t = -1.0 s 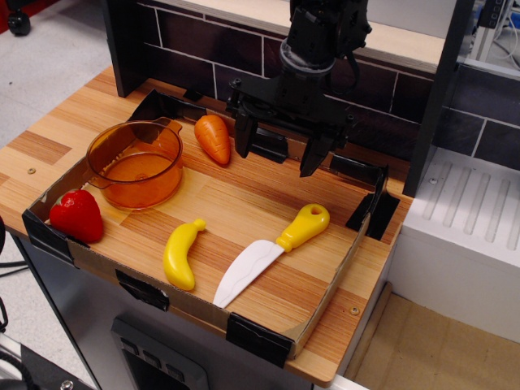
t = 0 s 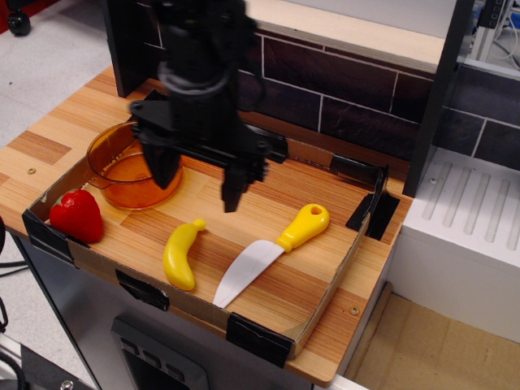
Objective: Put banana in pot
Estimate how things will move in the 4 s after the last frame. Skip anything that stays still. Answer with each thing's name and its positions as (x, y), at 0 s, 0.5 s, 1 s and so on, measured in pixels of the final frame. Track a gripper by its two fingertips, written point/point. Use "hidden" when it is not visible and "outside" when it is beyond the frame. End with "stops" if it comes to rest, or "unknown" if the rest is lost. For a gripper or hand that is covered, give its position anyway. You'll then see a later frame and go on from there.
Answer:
yellow toy banana: (179, 253) (179, 253) (179, 253) (179, 253) (176, 253) (177, 224) (167, 141) (134, 141) (124, 166)
black robot gripper: (163, 188)/(230, 210) (135, 227)/(198, 244) (143, 248)/(203, 259) (149, 259)/(206, 270) (154, 257)/(194, 265) (160, 229)/(195, 235) (150, 154)/(184, 154) (116, 153)/(149, 152) (96, 153)/(154, 154)

